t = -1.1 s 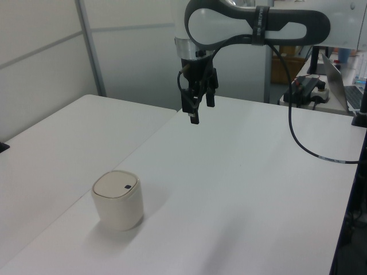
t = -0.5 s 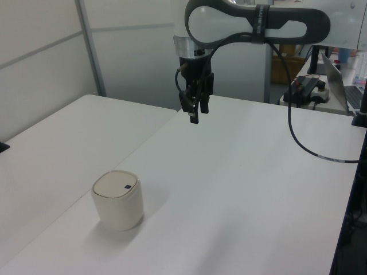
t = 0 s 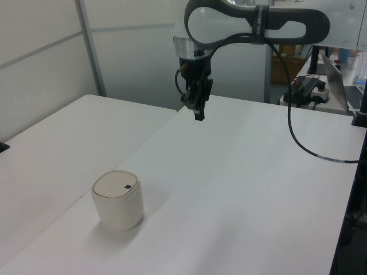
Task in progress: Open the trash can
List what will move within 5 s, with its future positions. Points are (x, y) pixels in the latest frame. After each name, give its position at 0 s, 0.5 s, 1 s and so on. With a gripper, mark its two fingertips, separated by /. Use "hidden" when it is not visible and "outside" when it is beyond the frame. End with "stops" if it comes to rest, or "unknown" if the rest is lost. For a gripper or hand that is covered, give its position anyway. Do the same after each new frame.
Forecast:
cream trash can lid: (115, 184) (115, 184) (115, 184) (115, 184) (115, 184) (115, 184) (112, 181) (100, 167) stops
gripper: (201, 119)/(199, 120) (184, 127)/(184, 127) (155, 151)/(155, 151) (135, 166)/(135, 167) (130, 178)/(129, 179) (126, 186)/(125, 186) (123, 182)/(123, 182) (125, 153)/(125, 153) (160, 133)/(160, 133) (193, 114)/(193, 115) (205, 108)/(205, 108)

